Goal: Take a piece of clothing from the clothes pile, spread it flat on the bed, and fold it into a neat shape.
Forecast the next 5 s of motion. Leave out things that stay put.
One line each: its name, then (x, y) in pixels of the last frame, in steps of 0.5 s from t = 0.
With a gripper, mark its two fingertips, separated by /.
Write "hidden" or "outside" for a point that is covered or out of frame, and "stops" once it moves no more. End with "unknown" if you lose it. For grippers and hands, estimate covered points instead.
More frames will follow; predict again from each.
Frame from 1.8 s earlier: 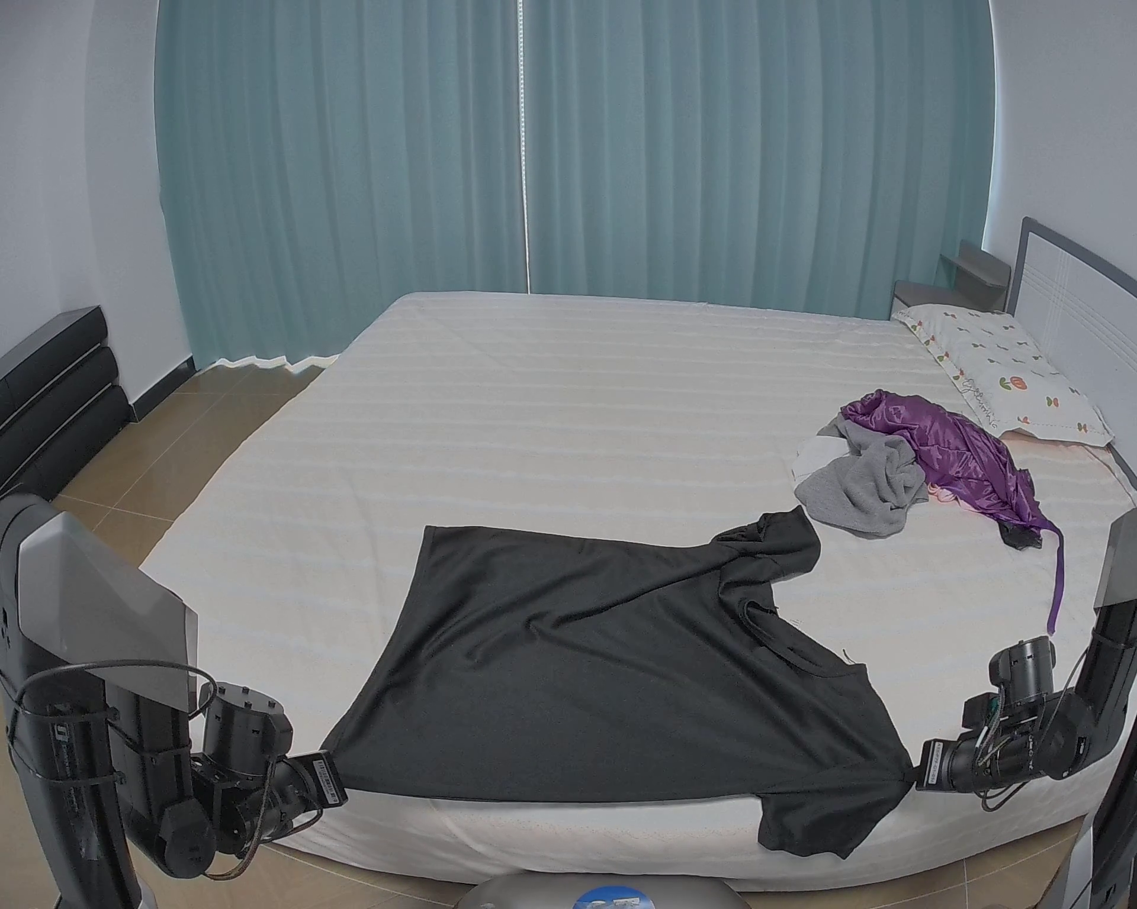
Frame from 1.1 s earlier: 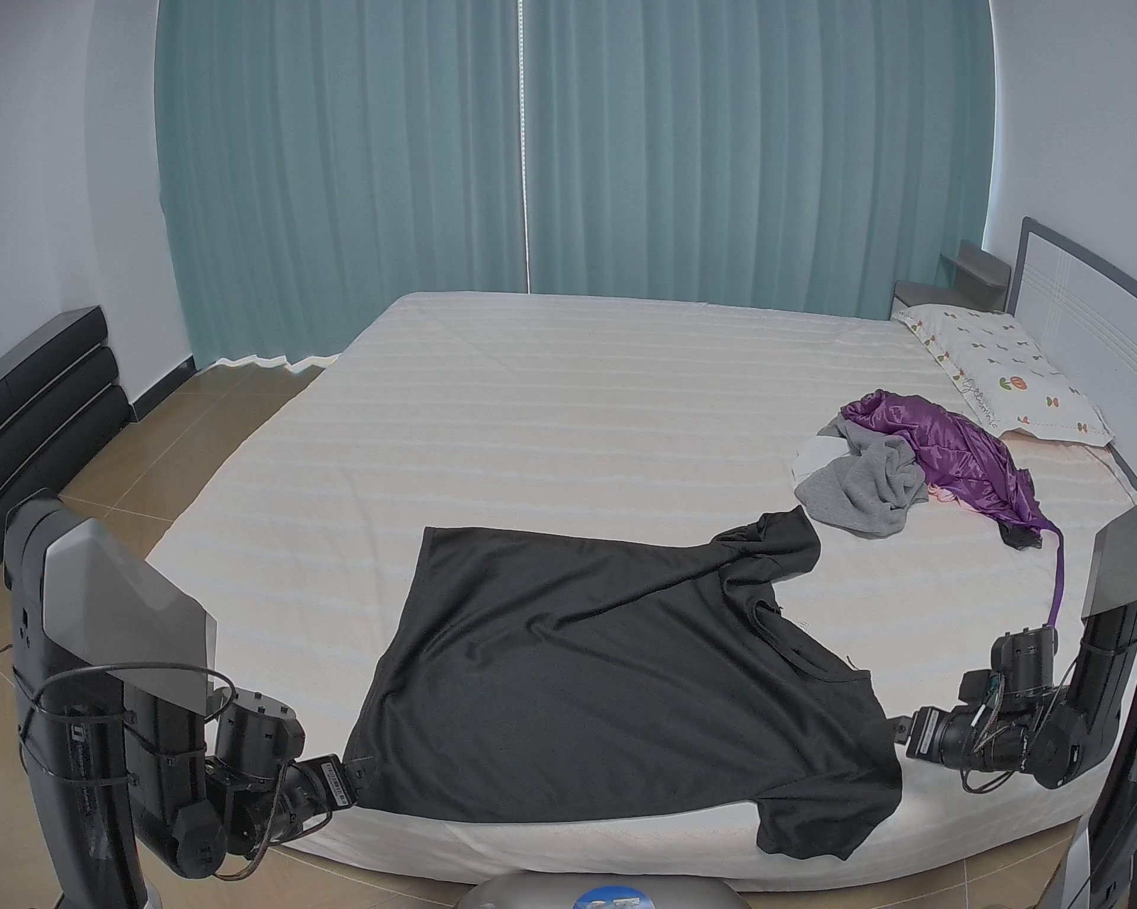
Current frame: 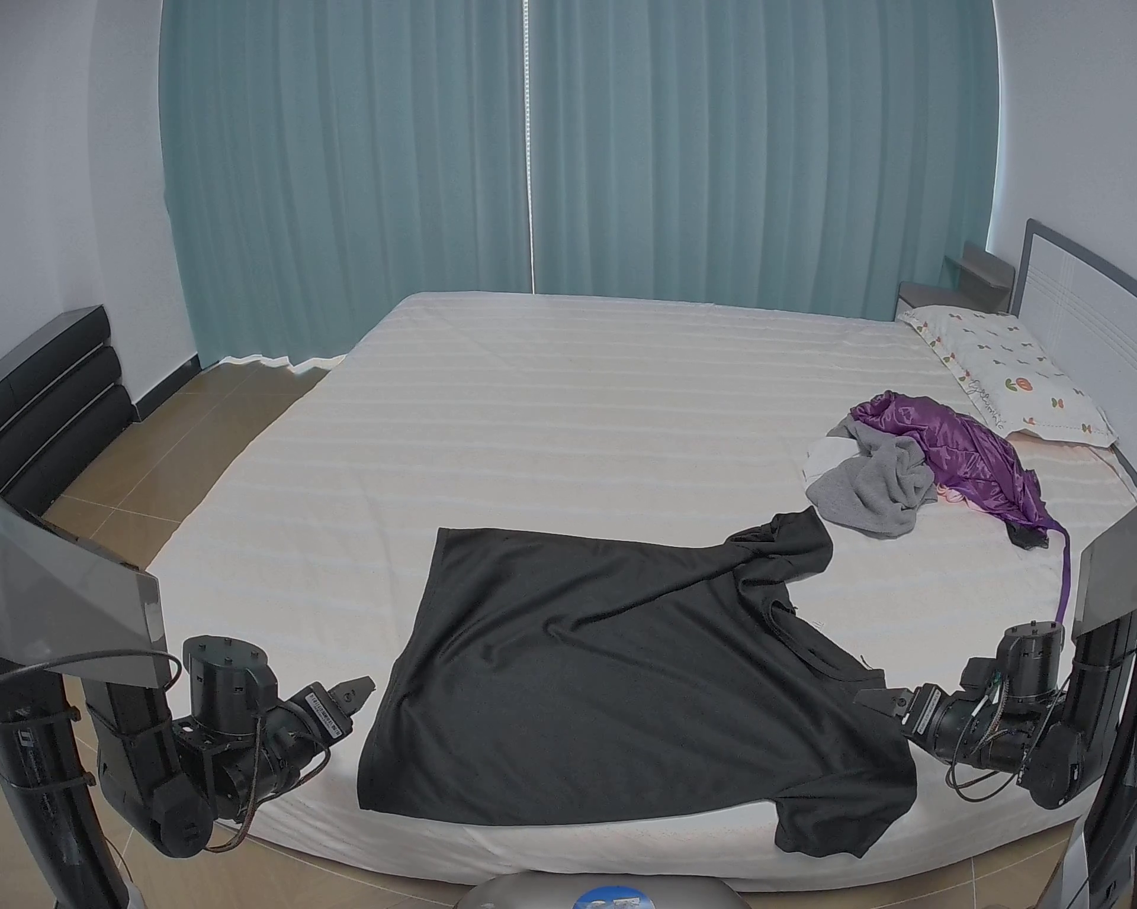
black T-shirt: (638, 687) (641, 711) (641, 717) (641, 717) (641, 717) (639, 716) (627, 708) (625, 707) (622, 705) stops
robot's left gripper: (306, 722)/(368, 682) (322, 692)/(384, 650) (372, 597)/(429, 550) (409, 541)/(463, 500) (419, 570)/(473, 536) (433, 545)/(436, 543) (395, 517)/(397, 515) (376, 509)/(379, 506) (373, 508)/(376, 506) (376, 499)/(379, 497) (372, 481)/(375, 479)
robot's right gripper: (861, 697)/(904, 729) (857, 699)/(901, 730) (851, 700)/(892, 734) (849, 703)/(890, 739) (849, 703)/(889, 739) (838, 682)/(880, 716) (770, 606)/(823, 637) (726, 606)/(793, 610) (789, 596)/(793, 596) (837, 567)/(840, 568) (810, 556)/(832, 567)

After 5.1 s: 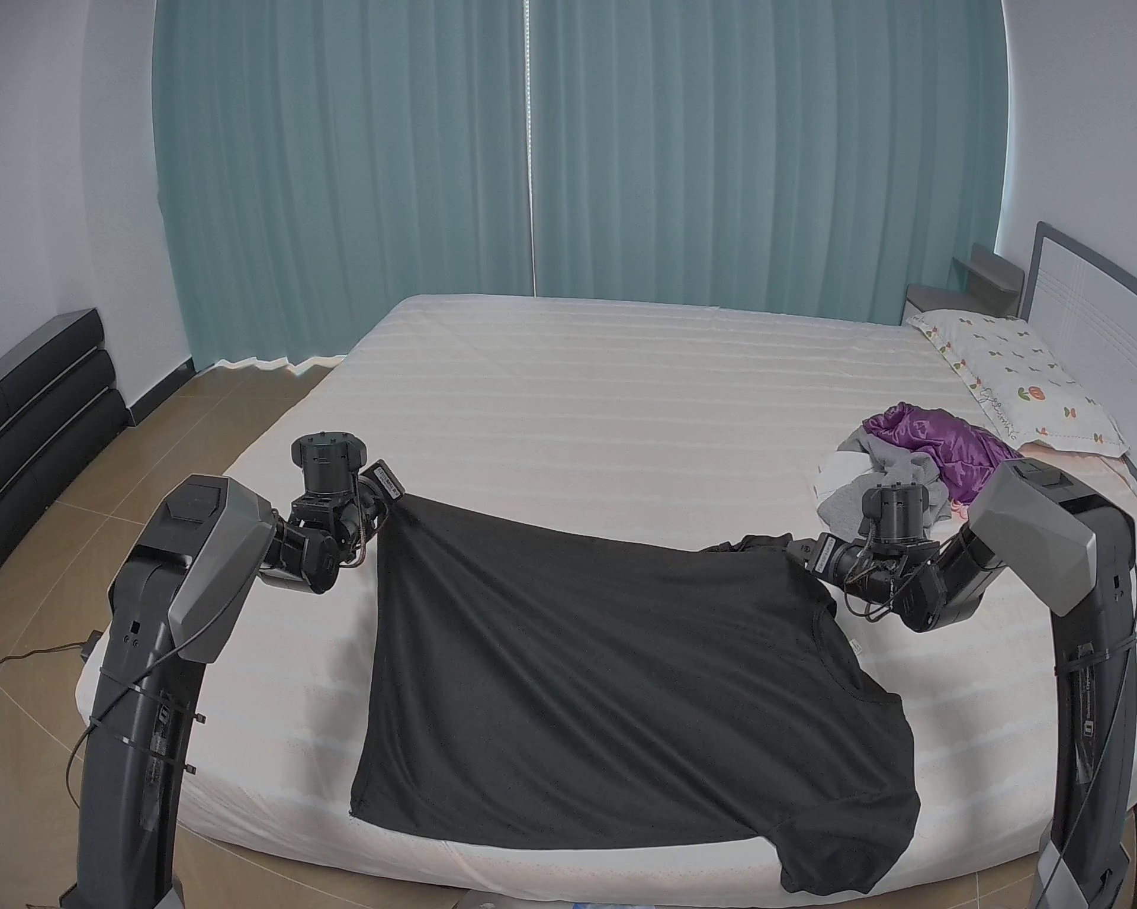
black T-shirt: (618, 698) (620, 694) (622, 691) (624, 687) (624, 652) (627, 671) (627, 678) (627, 678) (627, 675) (628, 660) (624, 646)
robot's left gripper: (371, 481)/(374, 479) (349, 487)/(353, 485) (347, 513)/(351, 511) (349, 513)/(352, 511) (355, 468)/(358, 466) (377, 492)/(380, 490) (362, 518)/(411, 487) (343, 546)/(396, 510) (321, 631)/(379, 587) (317, 703)/(373, 654) (330, 705)/(385, 654)
robot's right gripper: (794, 549)/(841, 572) (777, 531)/(824, 568) (750, 540)/(783, 567) (790, 516)/(793, 519) (820, 461)/(823, 464) (804, 494)/(819, 508) (797, 493)/(838, 533) (814, 536)/(857, 578) (847, 593)/(891, 635) (862, 645)/(904, 686) (860, 653)/(902, 692)

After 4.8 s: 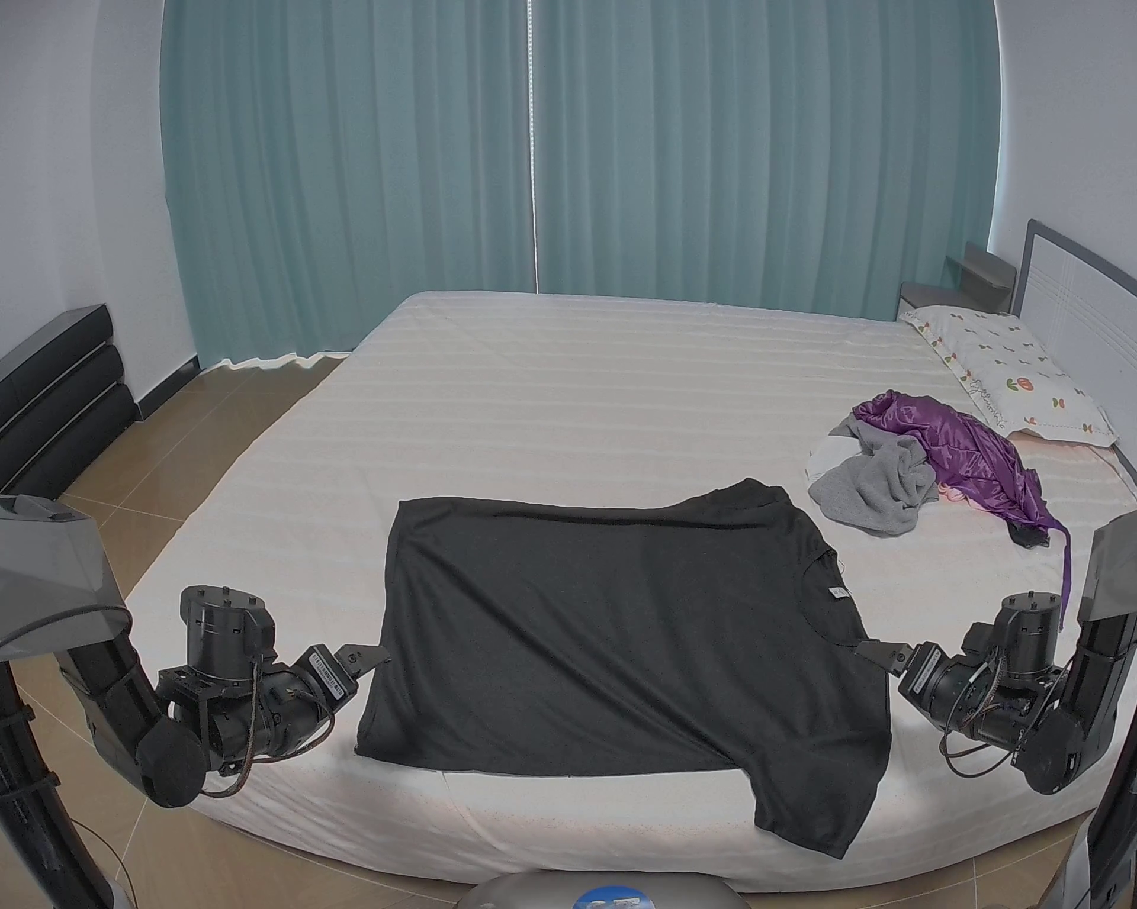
black T-shirt: (629, 644) (616, 648) (604, 652) stops
robot's left gripper: (327, 704)/(381, 652) (323, 710)/(380, 660) (306, 752)/(368, 712) (302, 759)/(363, 722) (319, 752)/(323, 750) (293, 757)/(297, 755) stops
robot's right gripper: (861, 650)/(903, 689) (857, 659)/(899, 697) (854, 670)/(897, 708) (852, 676)/(895, 714) (846, 686)/(890, 723) (821, 710)/(869, 742) (813, 725)/(861, 754) (853, 753)/(856, 755) (871, 746)/(874, 748) (832, 740)/(880, 761) (799, 773)/(854, 787)

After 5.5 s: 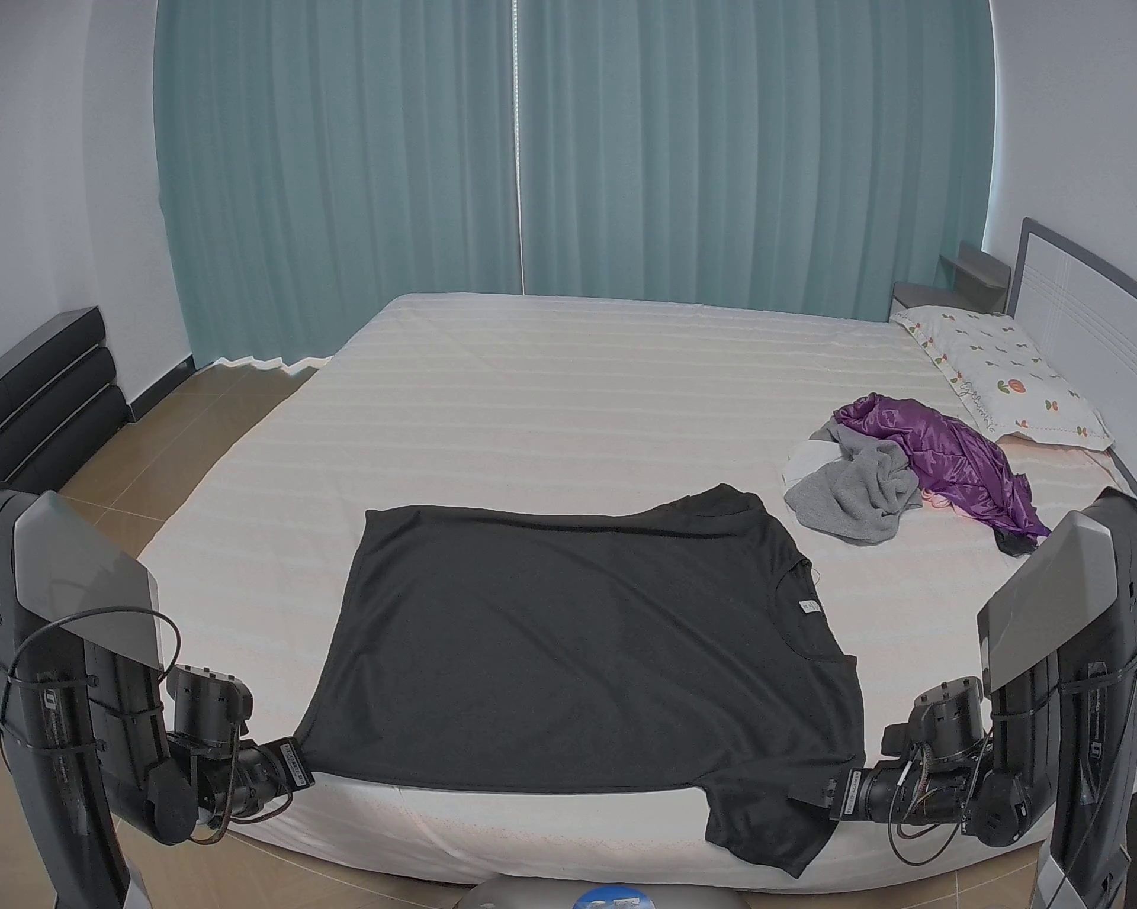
black T-shirt: (597, 657) (597, 657) (598, 662) (600, 668) (600, 671) (600, 671) (600, 671) (608, 677) (621, 686) (634, 696) (634, 698)
robot's left gripper: (291, 762)/(295, 760) (291, 761)/(295, 759) (285, 764)/(289, 763) (276, 777)/(286, 776) (256, 778)/(323, 760) (258, 767)/(325, 747) (256, 757)/(322, 736) (260, 739)/(319, 707) (260, 730)/(318, 694) (268, 696)/(322, 654) (312, 600)/(361, 557)
robot's right gripper: (793, 791)/(839, 794) (826, 791)/(829, 792) (850, 817)/(853, 817) (838, 819)/(843, 819) (818, 780)/(876, 786) (848, 781)/(854, 782) (841, 783)/(880, 788) (837, 736)/(888, 758) (840, 711)/(888, 737) (840, 708)/(887, 735) (836, 706)/(878, 740)

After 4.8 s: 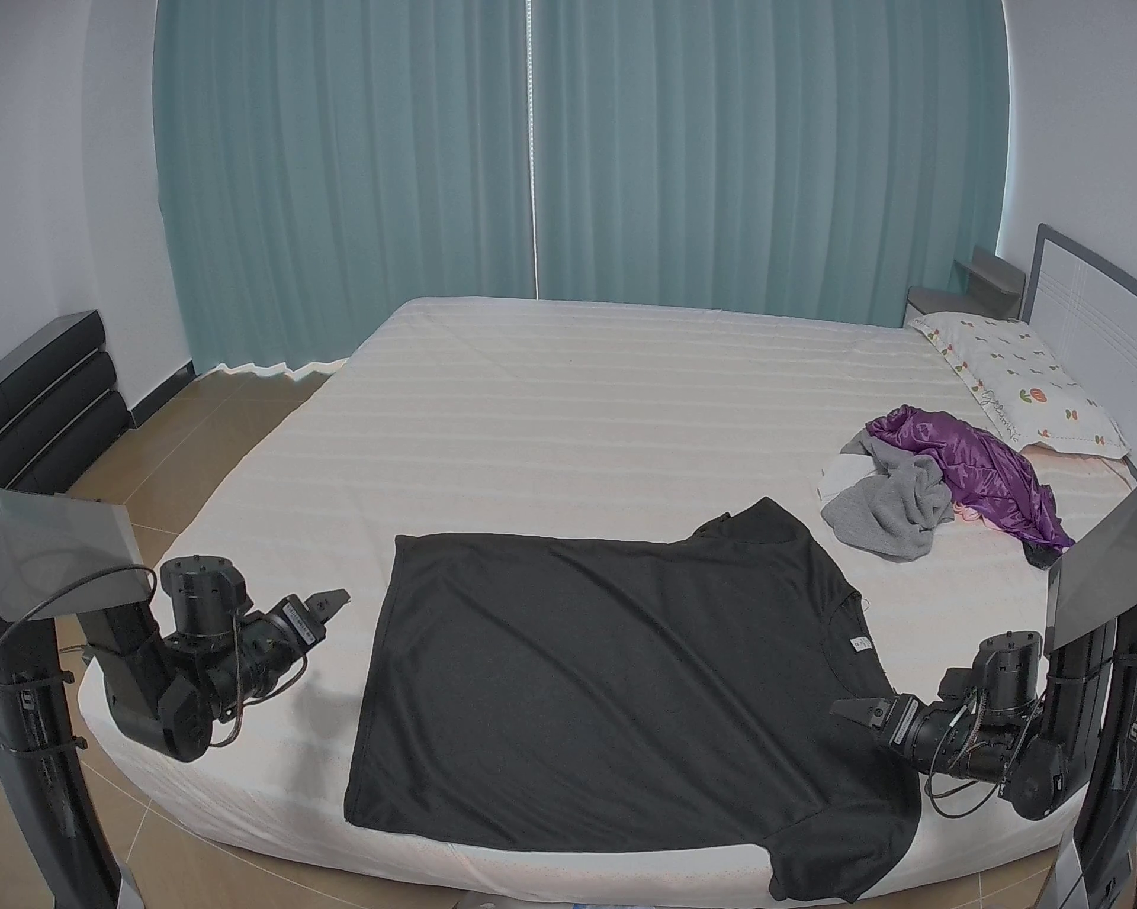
robot's left gripper: (292, 639)/(343, 595) (343, 548)/(391, 506) (382, 539)/(429, 501) (389, 552)/(430, 519) (393, 520)/(396, 518) (392, 518)/(395, 516) (397, 520)/(399, 518) stops
robot's right gripper: (837, 707)/(882, 739) (834, 705)/(874, 743) (832, 707)/(870, 745) (829, 708)/(867, 747) (830, 707)/(868, 746) (829, 656)/(865, 698) (807, 560)/(849, 600) (797, 523)/(843, 555) (789, 537)/(827, 562) (824, 540)/(826, 542) (801, 529)/(838, 560)

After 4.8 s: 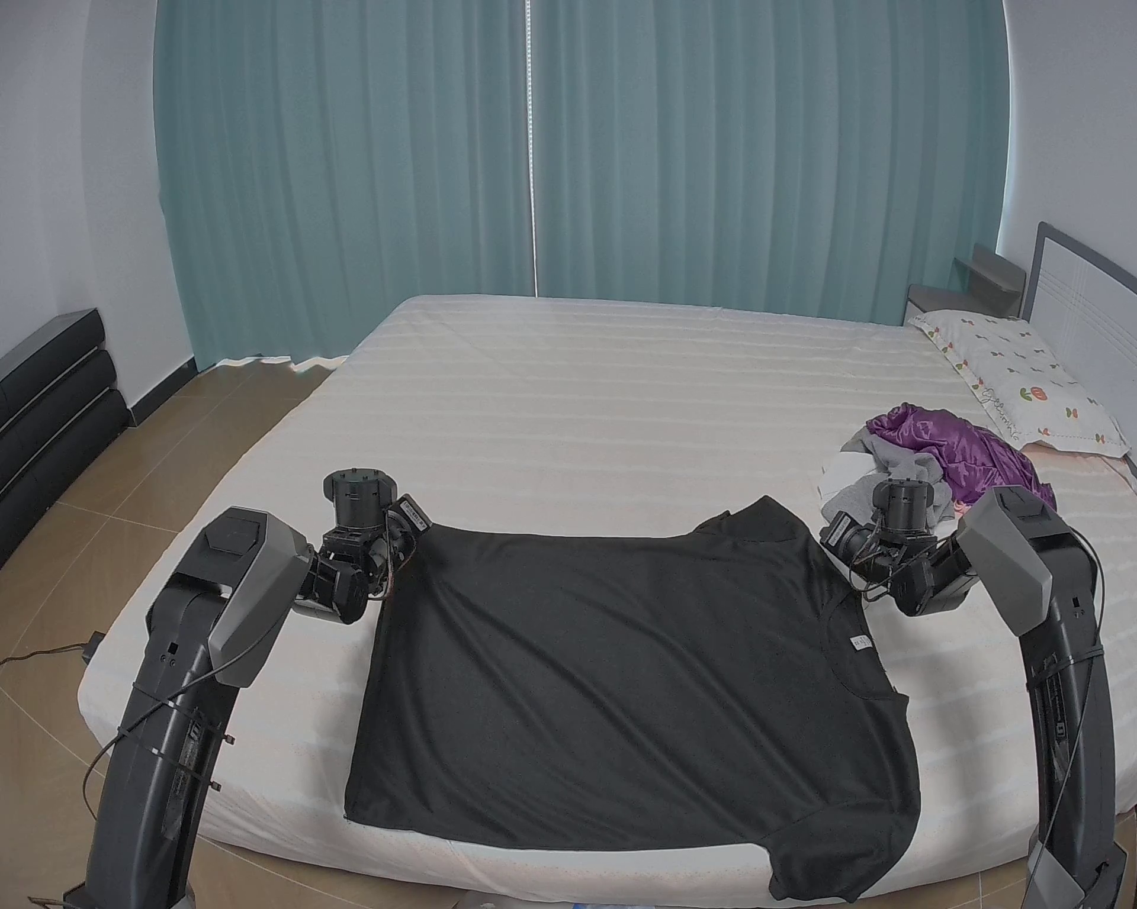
black T-shirt: (634, 694) (634, 694) (635, 692) (637, 688) (638, 686) (638, 689) (637, 684) (636, 668) (634, 652) (620, 644) (606, 637)
robot's left gripper: (403, 515)/(406, 513) (403, 518)/(406, 515) (402, 514)/(405, 512) (403, 503)/(406, 501) (406, 516)/(411, 512) (382, 535)/(429, 497) (350, 561)/(401, 518) (322, 668)/(379, 623) (327, 720)/(381, 669) (342, 724)/(395, 672) (339, 720)/(389, 665)
robot's right gripper: (823, 534)/(831, 541) (802, 539)/(827, 559) (829, 535)/(831, 537) (842, 511)/(844, 513) (833, 524)/(840, 531) (827, 511)/(865, 551) (847, 551)/(886, 594) (863, 637)/(903, 678) (865, 673)/(904, 714) stops

